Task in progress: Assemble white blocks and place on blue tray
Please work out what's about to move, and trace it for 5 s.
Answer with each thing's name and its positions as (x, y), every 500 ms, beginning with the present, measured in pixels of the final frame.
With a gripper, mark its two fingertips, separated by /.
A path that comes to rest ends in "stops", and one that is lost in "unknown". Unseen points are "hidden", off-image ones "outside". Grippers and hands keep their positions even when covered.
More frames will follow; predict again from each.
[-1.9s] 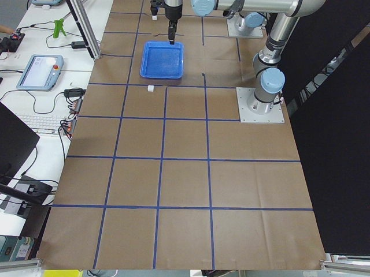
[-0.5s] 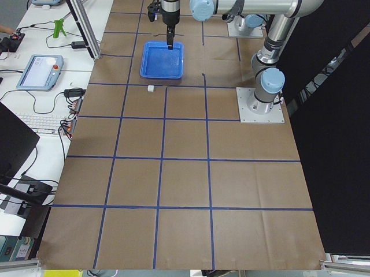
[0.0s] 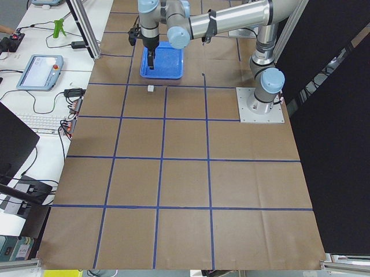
small white block: (151, 88) (151, 88) (151, 88) (151, 86) (152, 77) (154, 68) (157, 62) (162, 59) (166, 58) (167, 61) (168, 63)
right gripper: (151, 69)/(151, 62) (150, 78)/(151, 71) (150, 87)/(151, 79) (150, 91)/(151, 84) (151, 81)/(154, 75) (152, 70)/(156, 67) (154, 63)/(160, 61) (159, 60)/(166, 59) (162, 59)/(170, 58) (161, 61)/(173, 60) (160, 58)/(175, 57)

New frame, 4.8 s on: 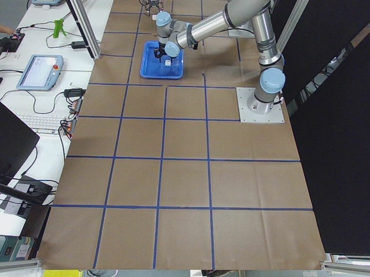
small white block: (154, 17) (154, 16) (154, 14) (157, 19) (161, 25) (165, 32) (167, 43) (169, 54) (170, 57) (168, 57) (167, 57)
right gripper: (160, 62)/(175, 61) (160, 51)/(175, 50) (159, 41)/(176, 40) (165, 39)/(177, 36) (170, 38)/(178, 34) (175, 38)/(179, 31) (177, 39)/(179, 32) stops
left gripper: (149, 16)/(161, 16) (150, 15)/(159, 15) (151, 14)/(157, 14) (154, 19)/(160, 19) (158, 24)/(164, 24) (162, 31)/(168, 31) (164, 43)/(170, 43) (166, 53)/(172, 53) (166, 57)/(173, 57) stops

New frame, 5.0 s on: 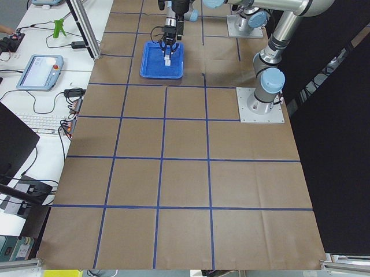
left gripper: (164, 57)/(170, 57) (164, 57)/(170, 57) (164, 58)/(171, 58) (165, 58)/(171, 58) (165, 59)/(171, 59) (164, 59)/(172, 59) (163, 58)/(173, 58) (162, 57)/(175, 58) (160, 54)/(174, 55) (158, 51)/(173, 52) (159, 39)/(172, 40)

